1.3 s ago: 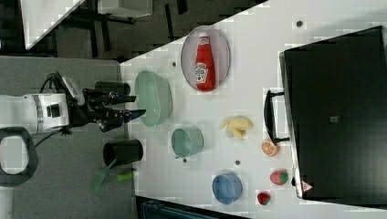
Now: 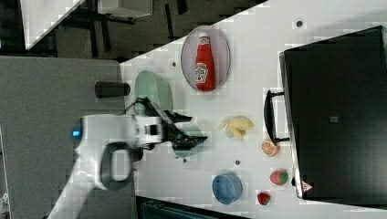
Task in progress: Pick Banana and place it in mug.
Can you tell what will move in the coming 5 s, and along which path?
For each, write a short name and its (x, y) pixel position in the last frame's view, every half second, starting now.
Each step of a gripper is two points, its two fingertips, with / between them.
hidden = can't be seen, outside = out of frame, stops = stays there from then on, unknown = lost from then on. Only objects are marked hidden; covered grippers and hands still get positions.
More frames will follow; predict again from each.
yellow peeled toy banana: (237, 126) (236, 126) (235, 125) (230, 126) (199, 128) (156, 128) (144, 137) (148, 147) (163, 145) (178, 143) (184, 143)
black two-finger robot gripper: (192, 119)/(207, 138) (205, 120)/(219, 135) (218, 122)/(230, 133) (225, 123)/(236, 131) (194, 127)/(205, 136) (151, 128)/(162, 137) (138, 135)/(148, 144) (141, 142)/(148, 152) (152, 139)/(161, 152) (164, 136)/(174, 151) (161, 132)/(173, 151)

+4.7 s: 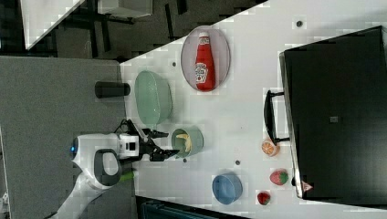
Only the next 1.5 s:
black two-finger robot gripper: (169, 134)/(180, 151) (155, 130)/(168, 151) (142, 125)/(156, 150) (134, 122)/(150, 150)

